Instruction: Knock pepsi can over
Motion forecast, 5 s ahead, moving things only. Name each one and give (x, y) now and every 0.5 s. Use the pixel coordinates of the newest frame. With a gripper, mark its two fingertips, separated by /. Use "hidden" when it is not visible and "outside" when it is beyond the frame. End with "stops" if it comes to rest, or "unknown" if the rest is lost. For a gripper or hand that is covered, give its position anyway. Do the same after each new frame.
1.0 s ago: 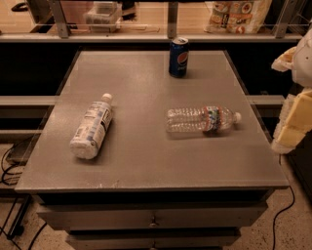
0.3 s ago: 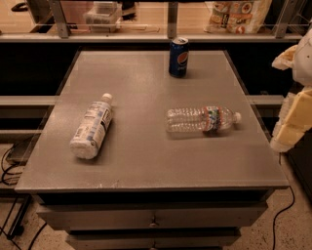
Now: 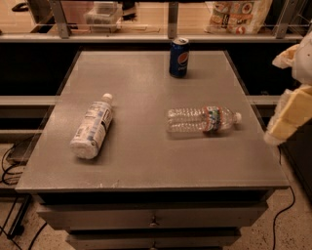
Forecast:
robot gripper: (271, 140)/(270, 128) (249, 123)/(252, 112) (238, 113)/(241, 103) (230, 106)/(234, 97) (213, 93)/(217, 84) (197, 80)/(202, 72) (187, 76)/(192, 68) (178, 77)/(183, 67) (168, 74)/(172, 64) (161, 69)/(172, 57) (160, 64)/(169, 53)

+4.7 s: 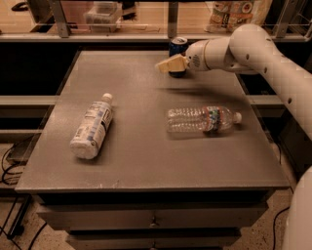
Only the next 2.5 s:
blue pepsi can: (178, 58) (173, 55) (168, 53) (173, 55) (178, 67) (181, 76)
robot gripper: (159, 68)/(172, 55) (160, 62)/(168, 52) (161, 57)/(164, 50) (167, 63)/(168, 55) (174, 76)/(175, 66) (178, 85)/(178, 75)

